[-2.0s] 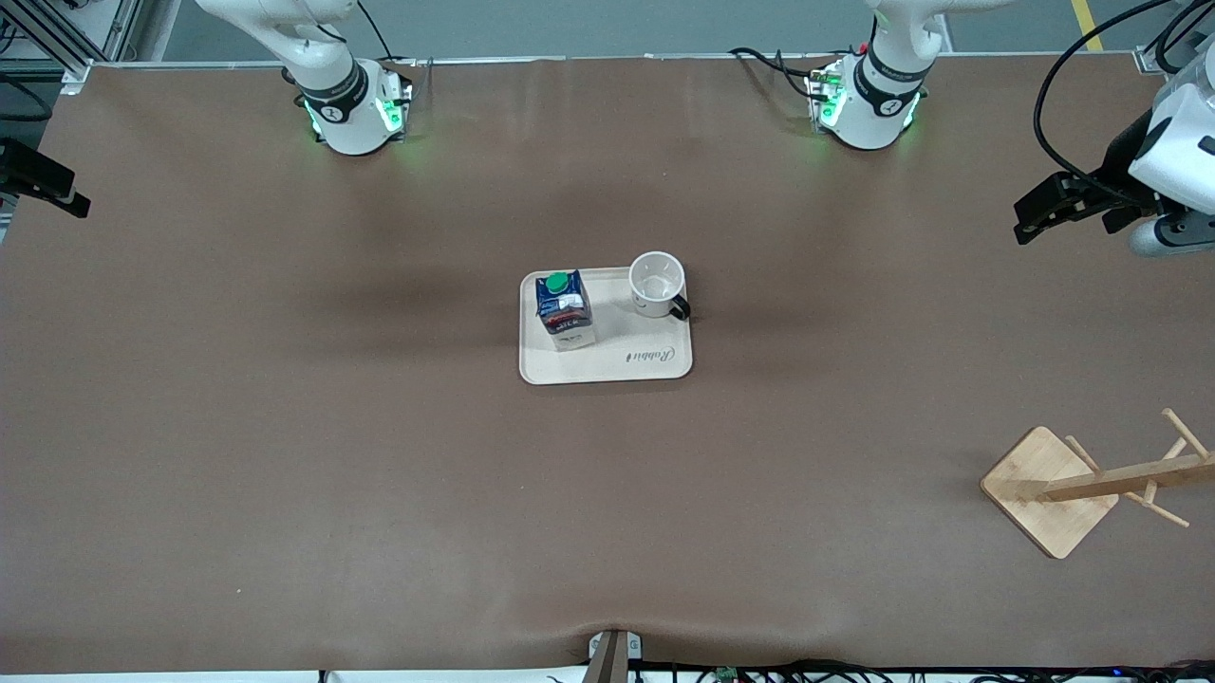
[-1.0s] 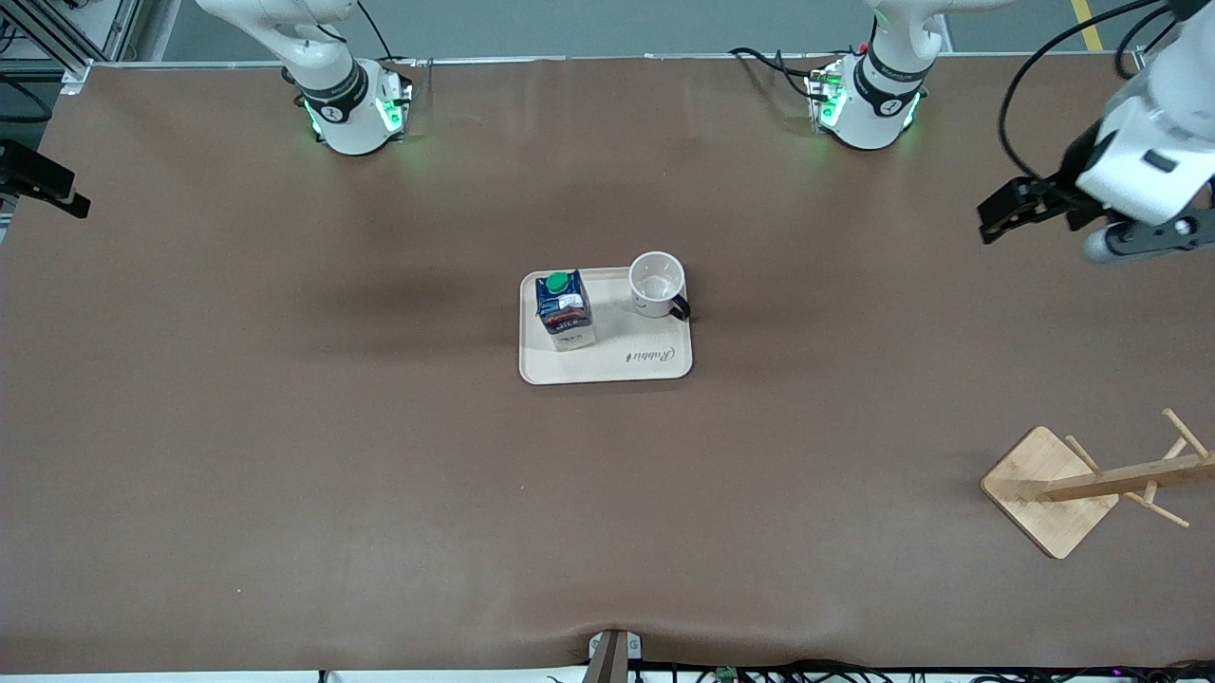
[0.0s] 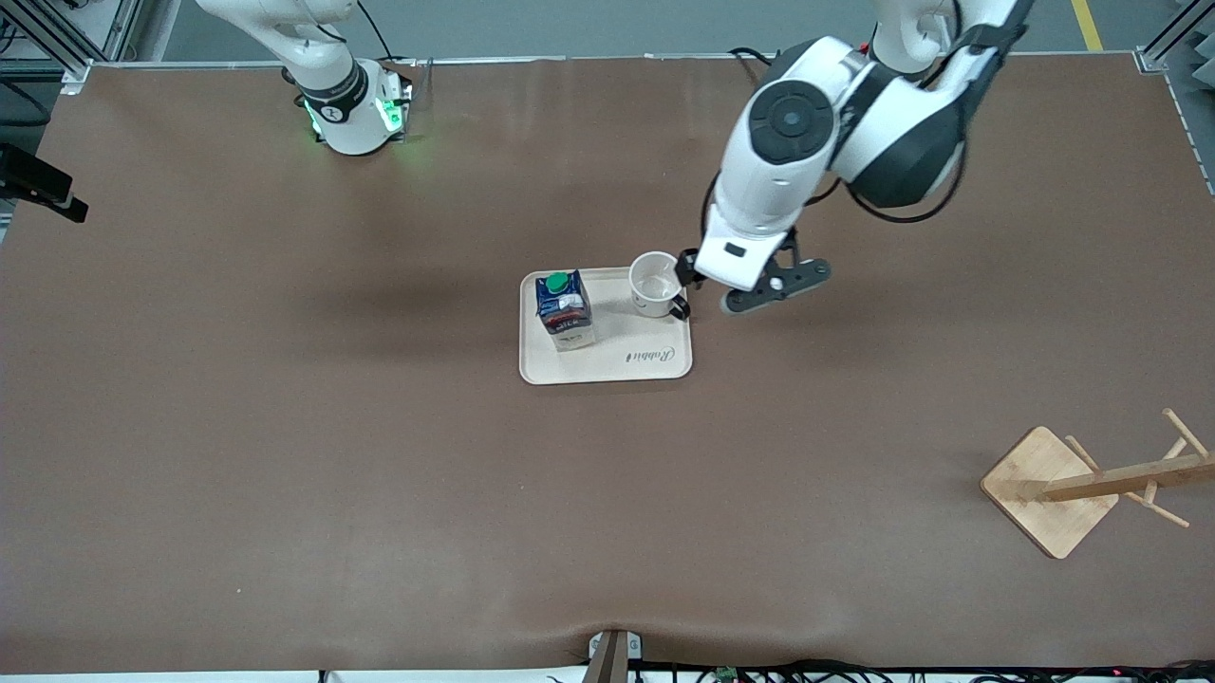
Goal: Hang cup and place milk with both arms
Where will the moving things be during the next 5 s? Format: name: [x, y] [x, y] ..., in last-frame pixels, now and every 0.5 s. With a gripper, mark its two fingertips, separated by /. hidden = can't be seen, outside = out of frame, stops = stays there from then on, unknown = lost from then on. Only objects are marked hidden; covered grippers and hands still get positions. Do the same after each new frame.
white smiley mug with black handle: [659, 285] [659, 285] [659, 285] [659, 285] [659, 297] [728, 319] [857, 345] [970, 353] [1039, 354] [1090, 355] [1121, 362]
robot's left gripper: [700, 281]/[758, 260] [661, 277]/[706, 249] [659, 281]/[697, 252] [666, 278]/[684, 263] [664, 282]/[667, 280] [739, 300]/[742, 298] [885, 334]/[889, 332] [1004, 343]/[1008, 342] [1081, 346]/[1086, 345] [1129, 352]/[1134, 352] [1160, 359]/[1166, 360]
robot's right gripper: [0, 213]/[83, 215] [5, 226]/[87, 229] [24, 243]/[102, 246] [25, 245]/[103, 247] [29, 246]/[107, 248] [63, 272]/[138, 271] [190, 296]/[255, 295] [358, 309]/[423, 306] [468, 316]/[528, 315] [506, 315]/[563, 313] [527, 308]/[583, 305]

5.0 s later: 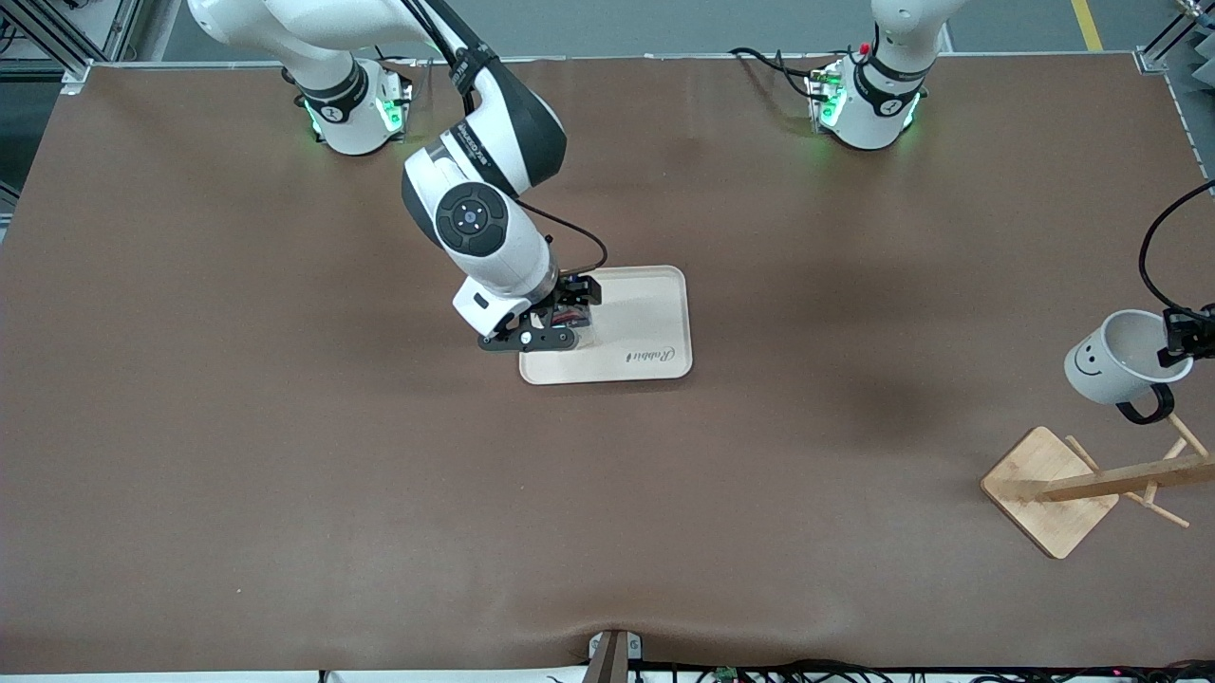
white smiley mug with black handle: [1124, 362] [1147, 370] [1155, 389] [1140, 443] stops
blue milk carton with green cap: [564, 309] [564, 309] [556, 313] [514, 332] [424, 345] [313, 354] [273, 353] [260, 352] stops
robot's left gripper: [1163, 360]/[1169, 361] [1186, 370]/[1192, 371] [1199, 382]/[1204, 383] [1173, 384]/[1210, 390] [1122, 378]/[1195, 384] [1102, 344]/[1174, 338] [1094, 328]/[1168, 316] [1100, 318]/[1177, 307] [1084, 309]/[1163, 300] [1061, 265]/[1145, 257] [1053, 239]/[1134, 231]
robot's right gripper: [527, 307]/[583, 305] [538, 300]/[594, 296] [545, 305]/[583, 302] [486, 317]/[527, 319] [382, 335]/[419, 345] [261, 353]/[295, 364] [217, 350]/[250, 359] [198, 351]/[230, 358] [198, 351]/[229, 358] [193, 346]/[236, 356] [196, 344]/[241, 355]

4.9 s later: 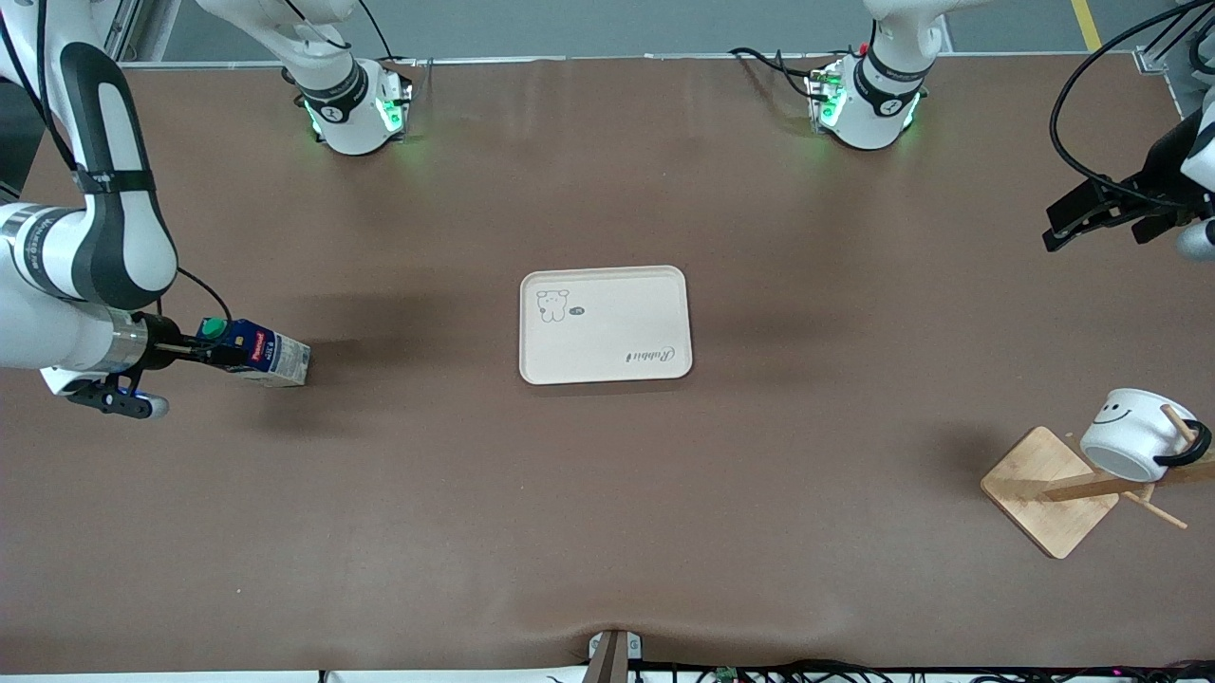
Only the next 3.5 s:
robot's left gripper: [1051, 244]/[1132, 236] [1024, 227]/[1103, 215] [1052, 226]/[1131, 214] [1047, 220]/[1126, 209] [1042, 219]/[1120, 208] [1039, 212]/[1117, 203] [1039, 215]/[1118, 205] [1050, 222]/[1130, 212]
robot's right gripper: [196, 344]/[241, 355] [177, 347]/[229, 358] [154, 357]/[211, 366] [57, 326]/[133, 333] [34, 249]/[118, 251] outside/[83, 206] [7, 215]/[91, 220] [6, 219]/[87, 219]

